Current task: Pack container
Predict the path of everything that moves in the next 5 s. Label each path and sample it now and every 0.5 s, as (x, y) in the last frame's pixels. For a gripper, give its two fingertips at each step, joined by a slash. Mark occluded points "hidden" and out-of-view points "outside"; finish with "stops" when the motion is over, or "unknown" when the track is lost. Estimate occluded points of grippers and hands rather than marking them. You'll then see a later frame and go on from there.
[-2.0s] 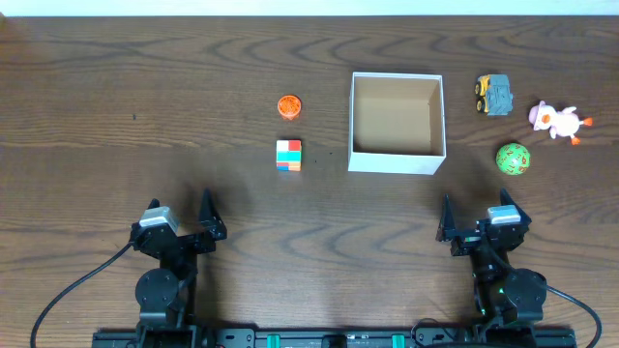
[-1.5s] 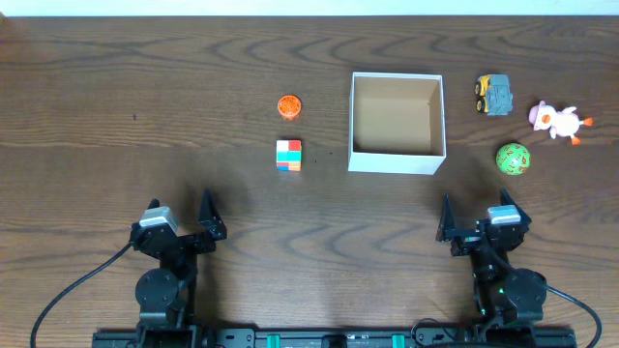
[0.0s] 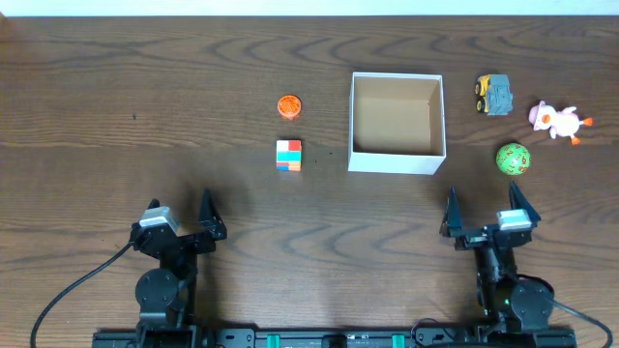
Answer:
robot's right gripper: (450, 187)/(507, 181) (457, 182)/(522, 168) (433, 137)/(485, 117) (441, 130)/(492, 114) (471, 108)/(522, 108) (517, 127)/(567, 143) (516, 101)/(565, 109) (513, 75)/(563, 75) (493, 89)/(539, 87) (487, 99)/(530, 95) (477, 104)/(518, 97)

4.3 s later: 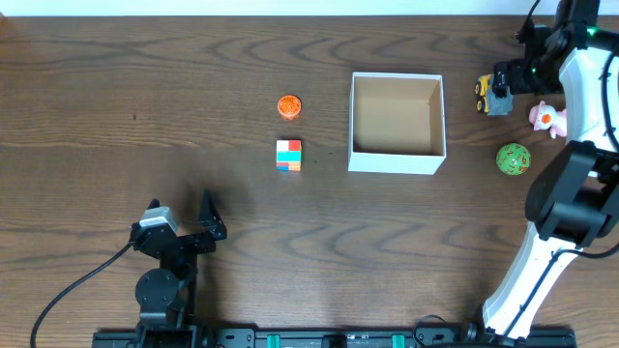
yellow and grey toy truck: (494, 95) (494, 95) (495, 95) (496, 94) (495, 92) (487, 74) (478, 52) (439, 61) (401, 108) (387, 138) (379, 145)
robot's right gripper: (493, 89)/(538, 86) (478, 107)/(519, 101) (478, 99)/(519, 93) (485, 97)/(512, 94) (487, 94)/(508, 92) (482, 90)/(503, 90) (486, 56)/(508, 56) (426, 71)/(447, 58) (401, 104)/(415, 83) (397, 128)/(408, 105) (395, 99)/(430, 70)

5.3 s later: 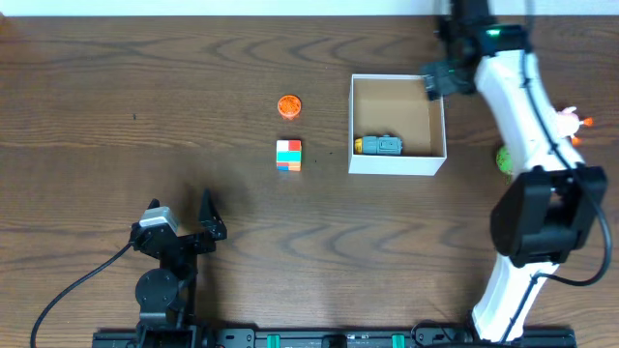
green patterned ball: (513, 159) (513, 159) (513, 159) (513, 159) (514, 160) (516, 139) (517, 102) (435, 72) hidden hidden hidden
robot's right gripper: (438, 87)/(486, 76) (530, 102)/(577, 120) (505, 134)/(546, 155) (498, 148)/(538, 171) (494, 154)/(531, 176) (505, 158)/(522, 168) (510, 107)/(527, 115) (413, 77)/(434, 72) (376, 96)/(400, 86) (392, 115)/(418, 106) (406, 111)/(434, 104)

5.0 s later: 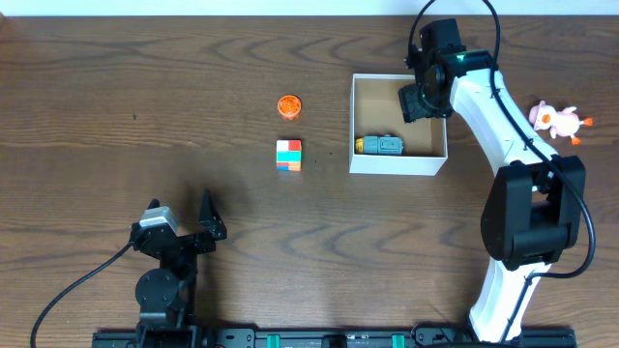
robot's right gripper: (406, 111)/(434, 104) (404, 108)/(435, 101) (403, 100)/(439, 93) (472, 57)/(525, 60) (552, 88)/(590, 119) (567, 97)/(589, 138) (557, 108)/(579, 147) (557, 107)/(582, 143) (552, 111)/(576, 142) (551, 120)/(566, 138) (558, 130)/(558, 130)

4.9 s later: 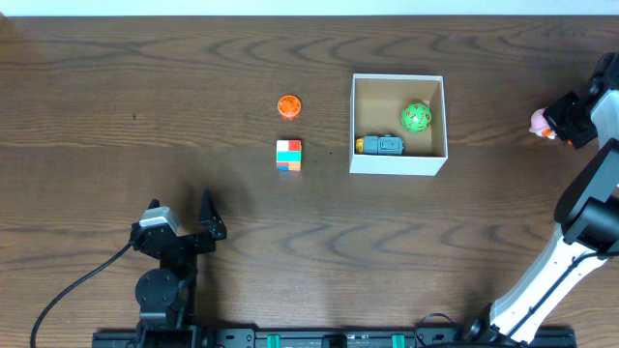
pink toy duck: (557, 125) (553, 120) (492, 97) (423, 78) (406, 97) (390, 117) (382, 118) stops
robot's left gripper: (157, 201)/(206, 192) (157, 201)/(206, 192) (157, 201)/(206, 192) (157, 201)/(206, 192) (157, 201)/(206, 192) (157, 201)/(206, 192) (157, 201)/(206, 192) (157, 201)/(206, 192) (157, 201)/(206, 192) (159, 200)/(208, 192) (183, 192)/(231, 193)
robot's right gripper: (558, 129)/(558, 129) (556, 121)/(556, 121) (496, 50)/(496, 50) (425, 78)/(426, 78) (408, 93)/(411, 92) (398, 107)/(411, 100) (393, 88)/(436, 81) (521, 58)/(570, 79) (518, 92)/(561, 115) (511, 104)/(553, 126) (511, 105)/(553, 126)

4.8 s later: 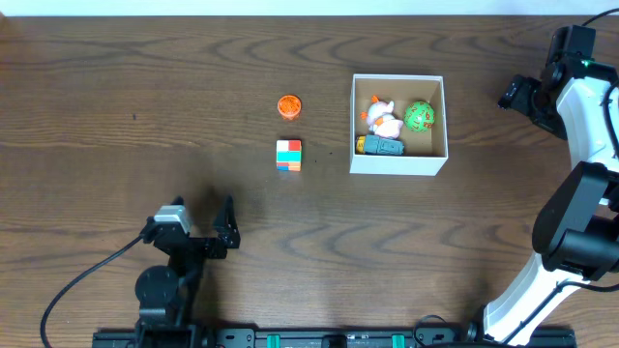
robot's left gripper: (182, 198)/(229, 198) (203, 149)/(251, 160) (238, 123)/(288, 132) (244, 145)/(288, 150) (263, 140)/(305, 144) (260, 147)/(302, 149) (261, 150)/(303, 152) (260, 151)/(302, 153) (267, 152)/(295, 153) stops

